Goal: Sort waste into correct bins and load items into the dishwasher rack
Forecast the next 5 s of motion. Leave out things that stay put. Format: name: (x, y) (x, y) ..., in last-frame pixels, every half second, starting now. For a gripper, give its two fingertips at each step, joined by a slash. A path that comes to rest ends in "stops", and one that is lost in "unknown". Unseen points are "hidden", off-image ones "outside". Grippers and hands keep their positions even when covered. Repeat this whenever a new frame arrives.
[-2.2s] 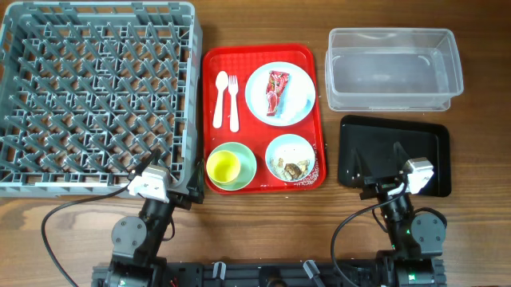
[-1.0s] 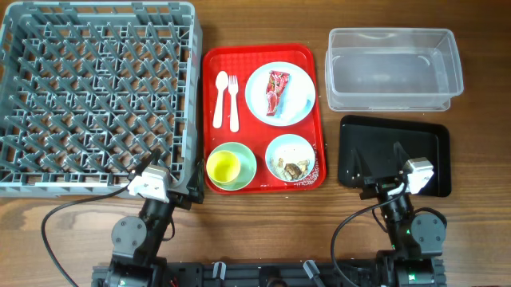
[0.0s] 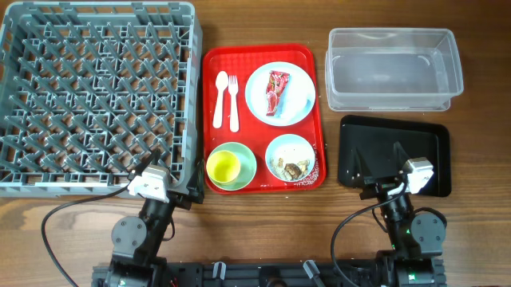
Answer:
robot's left gripper: (160, 150)/(200, 160) (160, 150)/(200, 160) (160, 150)/(200, 160) (160, 150)/(200, 160) (160, 150)/(200, 160) (160, 150)/(200, 160) (159, 150)/(200, 159) (158, 141)/(195, 152) (145, 122)/(190, 116) (156, 127)/(199, 119) (157, 128)/(199, 119)
robot's right gripper: (356, 148)/(394, 143) (356, 148)/(394, 143) (356, 148)/(394, 143) (356, 148)/(394, 143) (356, 148)/(394, 143) (356, 148)/(394, 143) (357, 147)/(395, 142) (353, 148)/(384, 139) (352, 76)/(391, 74) (284, 93)/(303, 94) (300, 102)/(301, 102)

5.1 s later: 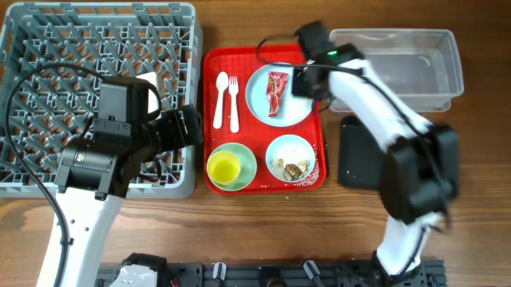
crumpled white napkin: (297, 100) (375, 68) (387, 68) (389, 68) hidden (389, 68) stops
red wrapper: (276, 92) (276, 92) (276, 92) (284, 93) (344, 73) (350, 74) stops
light blue bowl: (290, 158) (290, 158) (290, 158) (290, 158) (290, 158) (290, 158) (290, 158) (290, 158) (291, 158) (294, 152) (328, 141)
rice and food scraps: (291, 165) (291, 165) (291, 165) (291, 165) (291, 165) (291, 165) (291, 165) (291, 165) (292, 166) (296, 161) (332, 149)
robot's left gripper: (157, 128)/(199, 119) (157, 128)/(199, 119) (157, 128)/(199, 119) (157, 128)/(199, 119) (157, 129)/(199, 120) (157, 131)/(199, 122) (125, 137)/(170, 124) (128, 145)/(172, 131) stops
robot's right gripper: (307, 89)/(308, 89) (341, 38)/(380, 41) (265, 81)/(288, 79) (280, 94)/(281, 94) (367, 46)/(379, 50) (287, 91)/(308, 89) (280, 149)/(295, 146) (272, 158)/(276, 158) (264, 156)/(277, 153) (272, 160)/(273, 160) (310, 134)/(310, 134)

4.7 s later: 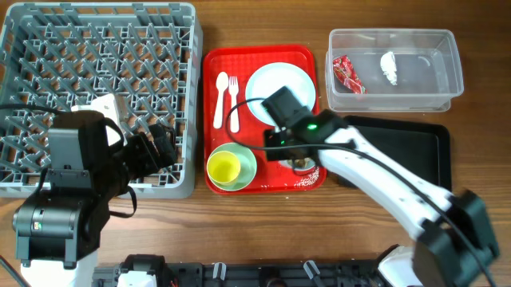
light blue bowl: (295, 148) (350, 136) (362, 132) (364, 134) (357, 129) (343, 130) (309, 150) (296, 149) stops
rice and food scraps: (298, 158) (355, 143) (370, 163) (369, 163) (369, 158) stops
robot's left gripper: (128, 145)/(172, 131) (128, 145)/(172, 131) (131, 145)/(175, 131) (131, 146)/(175, 132) (131, 144)/(175, 130) (131, 143)/(174, 129) (131, 148)/(174, 133) (161, 155)/(193, 146) (236, 164)/(249, 165) (226, 162)/(243, 163) (164, 159)/(194, 148)
robot's right gripper: (275, 146)/(276, 146) (336, 126)/(336, 126) (364, 126)/(364, 126) (366, 129)/(366, 129) (352, 125)/(352, 125) (333, 129)/(333, 129) (287, 147)/(289, 147) (280, 106)/(305, 102) (295, 91)/(321, 93) (295, 92)/(321, 94) (253, 142)/(271, 136)

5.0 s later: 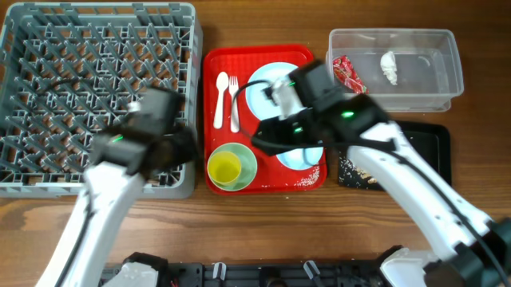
yellow cup: (224, 167) (228, 166) (259, 101) (214, 129) (211, 120) (175, 132) (152, 162) stops
robot's left gripper: (164, 159)/(194, 148) (126, 173)/(162, 149) (170, 116)/(190, 106) (206, 126)/(202, 128) (210, 129)/(206, 131) (185, 127)/(197, 118) (138, 177)/(158, 163) (132, 153)/(170, 130) (111, 142)/(156, 122) (105, 147)/(152, 129) (105, 147)/(152, 129)
robot's right gripper: (253, 142)/(271, 136) (243, 164)/(243, 164) (276, 98)/(276, 98) (227, 115)/(227, 115) (222, 113)/(222, 108) (274, 91)/(279, 82) (278, 99)/(291, 93) (279, 108)/(300, 102) (267, 119)/(295, 113) (265, 119)/(298, 112) (262, 119)/(301, 112)

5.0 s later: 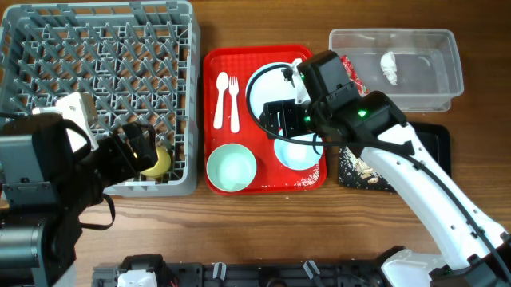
white plastic spoon: (220, 99) (220, 99) (220, 99) (220, 99) (220, 99) (220, 99) (220, 99) (220, 99) (220, 99) (218, 97) (203, 99)
robot's left gripper: (105, 147)/(152, 129) (105, 147)/(152, 130) (105, 148)/(152, 130) (105, 148)/(152, 130) (115, 128)/(161, 115) (186, 112)/(213, 103) (192, 98)/(218, 94) (197, 94)/(221, 92) (211, 97)/(227, 97) (219, 105)/(220, 105) (194, 86)/(195, 86)
robot's right gripper: (262, 119)/(301, 112) (304, 103)/(350, 84) (338, 157)/(379, 145) (334, 157)/(373, 144) (329, 159)/(368, 147) (326, 163)/(363, 152) (324, 167)/(360, 157) (328, 160)/(365, 149) (333, 157)/(373, 144) stops

